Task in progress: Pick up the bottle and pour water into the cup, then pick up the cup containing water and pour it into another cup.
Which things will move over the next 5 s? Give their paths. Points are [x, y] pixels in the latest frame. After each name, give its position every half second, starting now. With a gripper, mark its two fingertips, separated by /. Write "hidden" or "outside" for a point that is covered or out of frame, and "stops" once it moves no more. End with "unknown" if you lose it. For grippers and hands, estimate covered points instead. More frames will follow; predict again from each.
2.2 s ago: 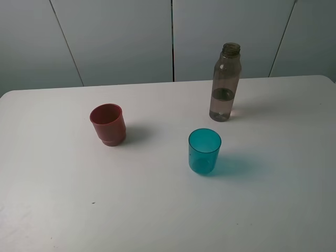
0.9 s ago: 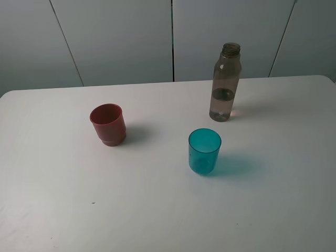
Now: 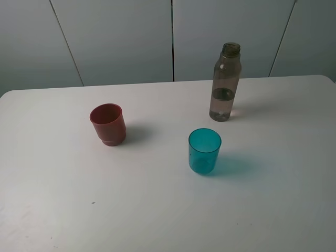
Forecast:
smoky transparent bottle: [225, 83] [225, 83] [225, 83] [225, 83] [225, 83] [225, 82] [225, 81] [224, 81] [224, 80] [225, 77] [232, 67]
black robot gripper: outside [281, 71]/[287, 64] [243, 68]/[249, 62] [226, 76]/[235, 68] [209, 84]/[224, 72] [206, 78]/[227, 68] [208, 79]/[230, 72] [209, 81]/[232, 75] [207, 82]/[230, 78] [207, 78]/[231, 74] [213, 71]/[237, 64]

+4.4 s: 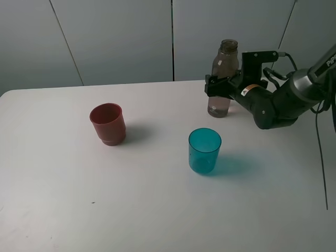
smoky transparent bottle: [223, 80] [230, 70] [237, 60] [244, 50] [255, 67] [266, 85] [263, 94] [259, 103] [255, 109] [254, 104] [254, 102]
black robot gripper: [206, 80]/[229, 77] [211, 73]/[235, 67] [216, 66]/[242, 57] [222, 59]/[249, 47] [235, 78]/[255, 57] [248, 98]/[262, 69] [248, 108]/[258, 78] [247, 118]/[253, 87] [247, 125]/[248, 94] [248, 121]/[245, 90] [250, 119]/[244, 88]

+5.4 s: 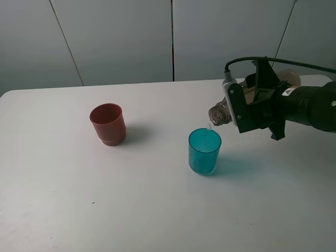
smoky transparent bottle: [256, 97] [255, 95] [255, 90] [255, 86] [253, 91] [254, 93] [254, 94] [255, 88] [253, 89] [251, 94] [247, 95]
black robot gripper: [251, 114]/[245, 83] [251, 112]/[244, 82] [251, 106]/[240, 77] [250, 102]/[240, 73] [249, 107]/[239, 78] [250, 109]/[240, 80] [251, 110]/[240, 81] [251, 105]/[240, 75] [249, 105]/[238, 76] [248, 110]/[236, 80] [245, 112]/[232, 81]

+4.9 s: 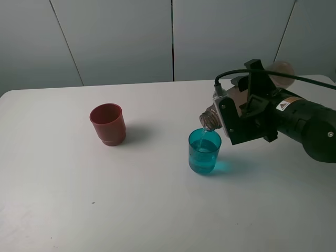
smoky transparent bottle: [247, 96] [248, 95] [251, 97] [243, 82] [259, 46] [261, 46] [261, 64] [260, 77] [256, 80] [253, 84] [254, 87]
black robot gripper: [245, 112]/[232, 81] [245, 111]/[233, 80] [246, 113]/[235, 81] [232, 98]/[237, 65] [238, 54]/[262, 38] [239, 51]/[264, 43] [240, 67]/[264, 61] [241, 78]/[264, 73] [236, 82]/[260, 76] [234, 86]/[258, 79] [238, 67]/[265, 60]

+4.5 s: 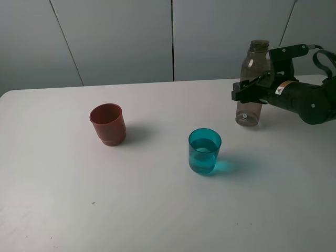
smoky transparent bottle: [253, 84] [254, 87] [254, 90] stops
black robot gripper: [234, 86]/[258, 79] [238, 66]/[265, 60] [243, 46]/[272, 40] [250, 26]/[282, 21] [244, 61]/[290, 41] [236, 120]/[279, 92] [219, 149]/[258, 123] [207, 159]/[241, 134] [197, 168]/[227, 141] [190, 165]/[219, 139] [185, 161]/[215, 136]

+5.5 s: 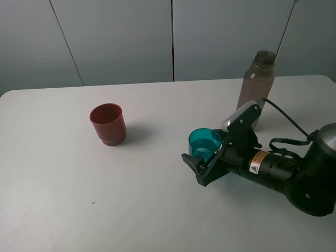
teal transparent cup: [204, 151] [204, 151] [204, 151] [202, 126] [184, 87] [158, 87] [139, 90] [133, 95] [134, 94] [132, 89] [133, 84]
black robot gripper: [182, 155]/[212, 131] [185, 154]/[207, 135] [185, 153]/[206, 136] [183, 129]/[206, 112] [165, 90]/[188, 72] [140, 93]/[162, 73] [121, 97]/[141, 77] [116, 101]/[135, 81] [118, 102]/[134, 80] [117, 98]/[132, 76] [118, 95]/[130, 70]

